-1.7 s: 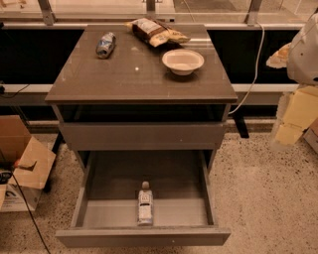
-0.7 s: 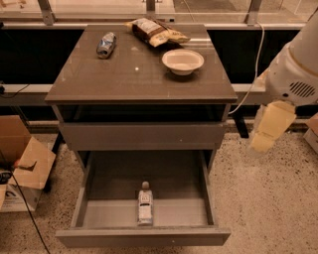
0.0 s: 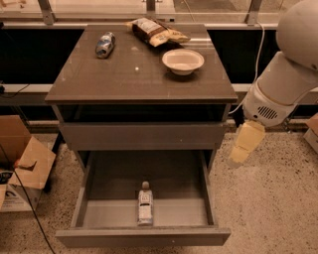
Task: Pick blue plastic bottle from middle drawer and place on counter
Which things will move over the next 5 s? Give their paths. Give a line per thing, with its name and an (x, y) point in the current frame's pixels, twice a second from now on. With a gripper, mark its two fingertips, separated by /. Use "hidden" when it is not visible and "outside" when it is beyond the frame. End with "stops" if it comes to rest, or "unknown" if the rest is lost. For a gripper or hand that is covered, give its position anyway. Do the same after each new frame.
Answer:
robot gripper: (233, 166)/(245, 106) (226, 169)/(242, 111) (211, 173)/(232, 122) (193, 178)/(220, 135) (182, 181)/(213, 145) (172, 183)/(208, 154) (164, 185)/(204, 163) (157, 186)/(199, 172) (148, 187)/(193, 181) (141, 188)/(188, 188) (138, 189)/(185, 192)

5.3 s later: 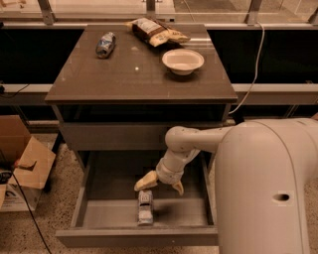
clear plastic bottle with blue label: (146, 205) (146, 205) (146, 205) (146, 205) (148, 205) (150, 201) (153, 197) (162, 191) (177, 188) (195, 168) (209, 138)
robot gripper: (136, 190)/(182, 194) (133, 192)/(178, 199) (130, 195)/(173, 204) (133, 202)/(164, 209) (139, 208)/(158, 210) (140, 201)/(160, 203) (142, 194)/(163, 196) (150, 190)/(170, 190) (163, 189)/(180, 186) (182, 173)/(196, 167) (195, 146)/(208, 140)

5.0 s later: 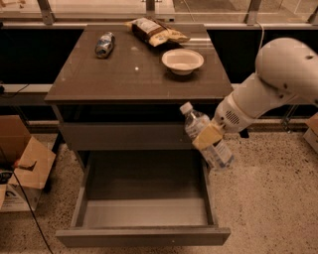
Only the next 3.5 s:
clear plastic bottle with blue label: (209, 138) (211, 112) (211, 101) (196, 80) (175, 63) (162, 60) (152, 60) (142, 60)
robot gripper: (195, 146)/(208, 140) (198, 119)/(208, 115) (197, 108)/(208, 104) (184, 87)/(194, 84) (163, 71)/(175, 68) (151, 69)/(163, 65) (141, 68)/(153, 65) (131, 69)/(144, 65)

